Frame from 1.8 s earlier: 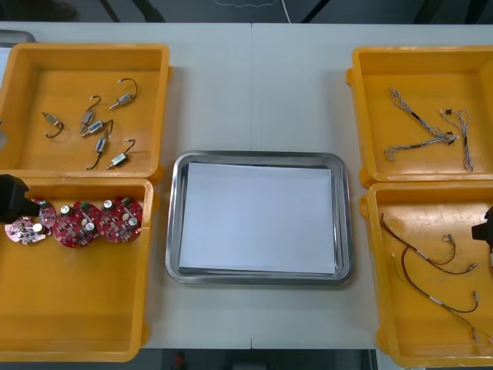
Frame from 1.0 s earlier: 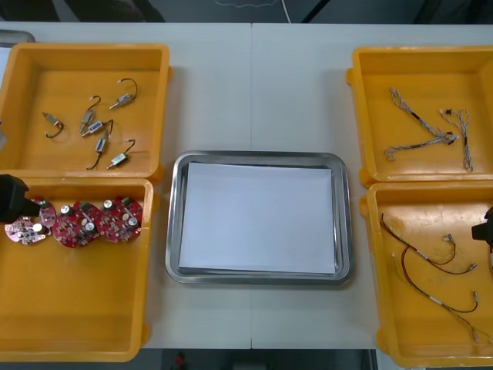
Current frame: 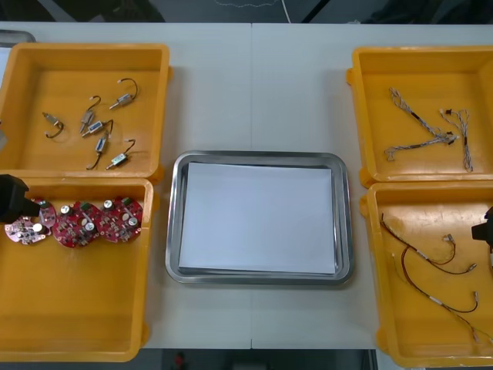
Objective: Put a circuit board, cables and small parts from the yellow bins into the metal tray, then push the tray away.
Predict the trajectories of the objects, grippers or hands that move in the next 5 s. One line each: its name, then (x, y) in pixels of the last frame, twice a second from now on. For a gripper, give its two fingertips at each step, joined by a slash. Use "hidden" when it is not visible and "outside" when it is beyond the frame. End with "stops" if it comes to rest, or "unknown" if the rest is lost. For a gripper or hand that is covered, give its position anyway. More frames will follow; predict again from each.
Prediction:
left gripper: (40, 205)/(38, 215) (40, 205)/(38, 215) (40, 205)/(38, 215) (40, 205)/(38, 215) (40, 205)/(38, 215) (41, 204)/(39, 214) (44, 202)/(41, 213) (48, 204)/(44, 214) (49, 214)/(44, 223) (44, 221)/(41, 233) (40, 221)/(43, 237)
right gripper: (471, 227)/(473, 238) (471, 227)/(473, 238) (471, 227)/(473, 238) (472, 227)/(473, 238) (474, 227)/(475, 238) (478, 226)/(478, 237) outside outside outside (486, 247)/(488, 257) (482, 253)/(484, 263)

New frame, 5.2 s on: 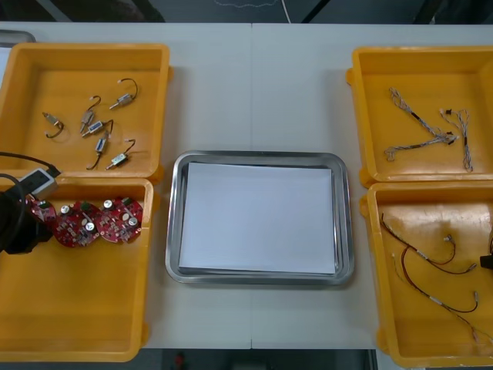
round red circuit board: (31, 220) (31, 220) (32, 220) (29, 220) (20, 222) (4, 210) (21, 209) (76, 196) (133, 196) (175, 208) (192, 220)
red, black and yellow cable: (491, 258) (491, 258) (490, 258) (489, 252) (490, 240) (490, 227) (484, 222) (474, 221) (467, 220) stops
left gripper: (39, 220)/(45, 239) (41, 219)/(49, 239) (42, 222)/(48, 237) (38, 226)/(42, 235) (29, 227)/(33, 237) (13, 218)/(15, 227) (29, 218)/(32, 228) (82, 208)/(84, 218) (138, 208)/(140, 218) (181, 219)/(184, 229) (200, 229)/(202, 238)
right gripper: (480, 257)/(481, 267) (480, 263)/(482, 272) (481, 263)/(483, 272) (485, 261)/(487, 269) outside outside outside (483, 227)/(479, 234) (474, 223)/(470, 230) stops

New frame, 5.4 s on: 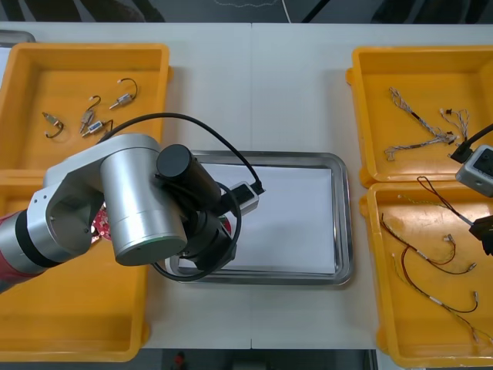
red, black and yellow cable: (466, 220) (466, 221) (461, 220) (439, 214) (386, 216) (338, 219) (308, 224) (292, 237) (287, 240) stops
left gripper: (214, 236)/(217, 244) (215, 239)/(219, 249) (213, 236)/(220, 252) (210, 231)/(217, 248) (197, 209)/(198, 229) (177, 185)/(175, 208) (129, 158)/(132, 183) (106, 139)/(112, 164) (95, 126)/(100, 151) (80, 104)/(84, 131) (65, 82)/(70, 111)
right gripper: (473, 223)/(469, 230) (473, 223)/(469, 230) (468, 222)/(464, 230) (445, 215)/(442, 223) (392, 216)/(389, 223) (343, 219)/(341, 226) (311, 232)/(310, 240) (294, 245)/(293, 252) (295, 249)/(293, 256) (296, 246)/(293, 262) (296, 243)/(294, 261)

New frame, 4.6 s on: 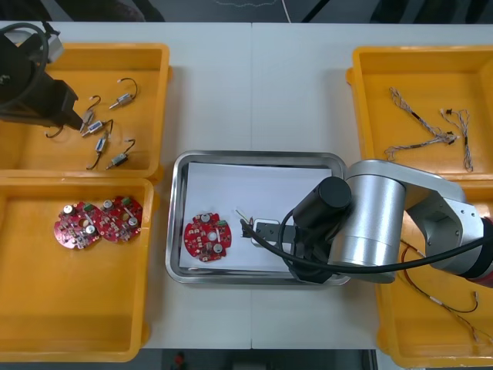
small metal solenoid with wire: (53, 123) (53, 123) (53, 123) (53, 123) (53, 123) (53, 123) (53, 123) (53, 123) (52, 124) (51, 125) (36, 119)
left gripper: (76, 99)/(81, 126) (62, 78)/(68, 107) (47, 62)/(54, 93) (40, 66)/(49, 92) (48, 76)/(56, 98) (51, 93)/(57, 112) (49, 108)/(61, 114) (48, 119)/(65, 116) (49, 120)/(62, 117) (50, 121)/(59, 118) (37, 114)/(46, 113)
right gripper: (296, 245)/(293, 263) (297, 243)/(294, 261) (313, 227)/(309, 246) (338, 180)/(332, 199) (388, 143)/(380, 161) (448, 116)/(437, 136) (467, 122)/(458, 140) (466, 106)/(457, 127) (467, 115)/(459, 134) (468, 123)/(460, 140) (466, 132)/(458, 149)

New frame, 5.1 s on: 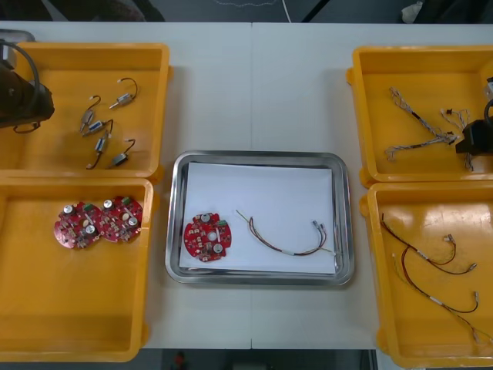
small metal solenoid with wire: (32, 118) (39, 109) (98, 129) (154, 155) (193, 175) (192, 182) (192, 186) (192, 197) stops
grey wire bundle: (463, 135) (463, 135) (462, 135) (463, 134) (471, 116) (473, 107) (470, 89) (445, 90) (409, 96) (369, 107) (317, 141)
left gripper: (34, 113)/(43, 111) (42, 103)/(52, 103) (102, 123)/(112, 123) (157, 150)/(167, 150) (195, 170)/(204, 170) (193, 178)/(202, 178) (192, 182)/(201, 182) (190, 185)/(207, 187) (173, 165)/(192, 167) (152, 141)/(171, 144) (115, 107)/(134, 111)
right gripper: (465, 134)/(457, 150) (462, 136)/(452, 150) (463, 136)/(455, 144) (465, 135)/(460, 140) (476, 114)/(472, 120) (483, 110)/(479, 116) (482, 93)/(478, 99) (456, 92)/(452, 98) (420, 97)/(417, 103) (381, 107)/(377, 114) (330, 139)/(327, 145)

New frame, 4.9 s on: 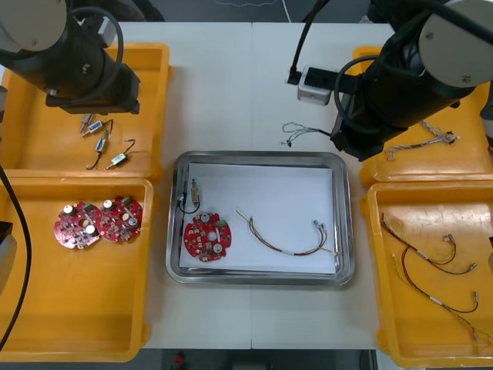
grey wire bundle: (321, 136) (302, 162) (283, 188) (279, 197) (283, 195) stops
small metal solenoid with wire: (89, 115) (89, 115) (89, 115) (89, 115) (89, 115) (89, 115) (89, 115) (85, 116) (69, 110) (65, 106) (132, 115)
left gripper: (118, 109)/(138, 112) (102, 101)/(118, 108) (85, 94)/(98, 105) (79, 94)/(91, 106) (79, 102)/(93, 111) (79, 109)/(93, 117) (81, 115)/(94, 121) (81, 115)/(89, 119) (65, 108)/(75, 113) (63, 103)/(72, 108) (129, 112)/(138, 117)
right gripper: (334, 133)/(331, 140) (315, 159)/(312, 166) (295, 185)/(293, 192) (291, 194)/(289, 202) (295, 190)/(293, 203) (303, 188)/(300, 204) (329, 183)/(325, 201) (378, 140)/(370, 158) (433, 140)/(421, 157) (475, 156)/(462, 173) (484, 185)/(473, 201)

